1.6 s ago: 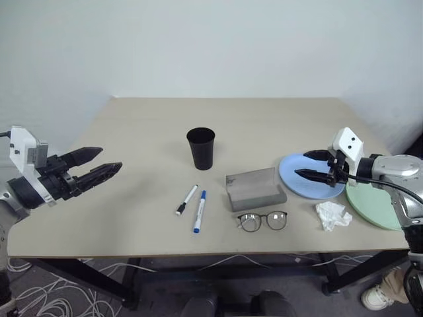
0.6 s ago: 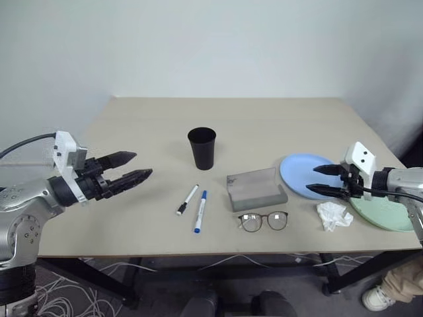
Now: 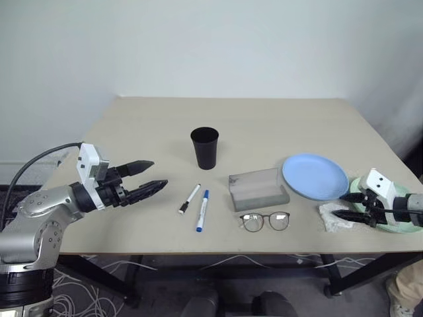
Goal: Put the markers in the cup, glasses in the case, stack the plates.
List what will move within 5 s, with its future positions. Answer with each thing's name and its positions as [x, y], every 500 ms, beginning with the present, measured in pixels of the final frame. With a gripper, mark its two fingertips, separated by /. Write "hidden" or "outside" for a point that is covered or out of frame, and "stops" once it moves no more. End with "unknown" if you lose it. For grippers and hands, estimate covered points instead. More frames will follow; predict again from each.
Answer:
green plate: [389, 205] [389, 205] [389, 205] [389, 203] [391, 192] [359, 168] [323, 164] [316, 171] [317, 173] stops
right gripper: [339, 197]/[331, 212] [352, 194]/[343, 207] [363, 194]/[353, 205] [363, 202]/[356, 209] [366, 196]/[362, 201] [342, 177]/[339, 181] [312, 176]/[309, 180] [304, 183]/[301, 187] [304, 186]/[301, 190] [306, 183]/[303, 189] [320, 171]/[312, 190]

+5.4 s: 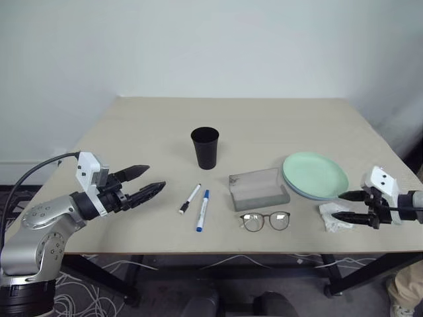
crumpled white tissue: [337, 217] [337, 217] [336, 219] [322, 160] [298, 173] [295, 174] [295, 174] [297, 174] stops
left gripper: [149, 166]/[166, 182] [150, 166]/[167, 182] [150, 166]/[167, 182] [151, 164]/[167, 180] [151, 162]/[167, 178] [180, 149]/[194, 170] [248, 179]/[250, 204] [261, 185]/[262, 210] [273, 191]/[275, 217] [277, 199]/[278, 224] [275, 204]/[277, 227]
right gripper: [338, 196]/[331, 215] [338, 208]/[330, 225] [338, 219]/[333, 223] [325, 163]/[321, 166] [310, 162]/[302, 169] [325, 157]/[313, 178] [327, 160]/[315, 182] [327, 164]/[315, 186] [327, 168]/[314, 189] stops

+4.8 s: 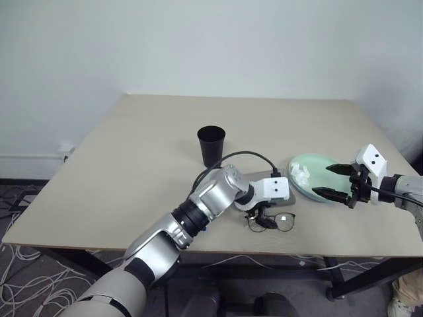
eyeglasses: [270, 222] [270, 222] [270, 219] [273, 217] [273, 206] [270, 191] [270, 181] [270, 192] [269, 198] [269, 204] [268, 207]
gray glasses case: [263, 190] [263, 190] [263, 190] [263, 190] [263, 190] [265, 190] [267, 190] [267, 190] [268, 194] [270, 198] [270, 199]
left gripper: [276, 203]/[277, 227] [275, 205]/[277, 227] [273, 212]/[274, 221] [274, 213]/[275, 219] [273, 204]/[274, 208] [272, 189]/[273, 193] [271, 178]/[272, 182] [271, 189]/[272, 193] [270, 196]/[272, 200] [270, 202]/[271, 206] [267, 192]/[269, 198]

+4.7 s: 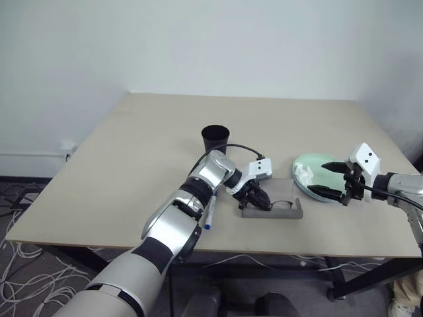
gray glasses case: [270, 199] [270, 199] [270, 199] [271, 201] [271, 206] [271, 209] [270, 209] [269, 209] [267, 209] [269, 209] [271, 210]
blue-capped marker: [211, 209] [211, 209] [211, 209] [211, 209] [211, 209] [211, 209] [210, 209] [209, 209] [208, 209] [205, 181] [203, 135]
left gripper: [270, 202]/[271, 209] [266, 186]/[267, 191] [262, 169]/[264, 173] [256, 171]/[258, 175] [257, 182]/[258, 186] [251, 172]/[253, 176] [215, 178]/[222, 187] [206, 191]/[221, 199] [205, 203]/[219, 208] [204, 178]/[212, 181] [202, 133]/[209, 135]
right gripper: [321, 166]/[307, 187] [319, 166]/[305, 187] [318, 166]/[304, 188] [316, 166]/[303, 187] [316, 166]/[302, 187] [315, 166]/[301, 186] [312, 166]/[299, 188] [309, 166]/[296, 187] [309, 166]/[296, 187] [309, 165]/[296, 186] [309, 163]/[295, 184]

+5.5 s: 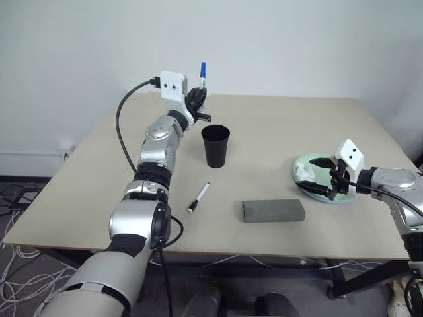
green plate: [326, 177] [326, 177] [326, 177] [326, 177] [318, 174] [318, 174] [313, 172] [309, 170] [317, 173] [322, 174] [322, 174]
crumpled white tissue: [305, 174] [305, 174] [305, 174] [305, 174] [297, 173] [297, 173] [292, 171] [288, 170] [295, 172] [301, 173] [301, 173]
gray glasses case: [274, 211] [274, 211] [274, 211] [274, 211] [267, 209] [266, 208] [262, 205] [259, 204] [266, 208] [270, 209] [270, 209]
blue-capped marker: [202, 89] [214, 113] [214, 129] hidden [206, 149] [206, 149] [204, 148] [200, 147] [204, 148] hidden hidden
black-capped marker: [199, 197] [199, 197] [199, 197] [199, 197] [194, 199] [194, 199] [195, 196] [201, 179] [198, 108] [207, 113] [213, 126]
left gripper: [200, 89]/[206, 89] [212, 109]/[219, 110] [210, 120]/[220, 123] [202, 120]/[225, 125] [185, 152]/[204, 171] [191, 194]/[209, 205] [196, 194]/[202, 198] [200, 176]/[204, 179] [197, 106]/[202, 109] [206, 110]/[211, 111] [207, 113]/[218, 116]
right gripper: [309, 161]/[295, 182] [308, 160]/[294, 181] [307, 160]/[293, 181] [307, 160]/[293, 181] [307, 163]/[293, 184] [302, 162]/[289, 183] stops

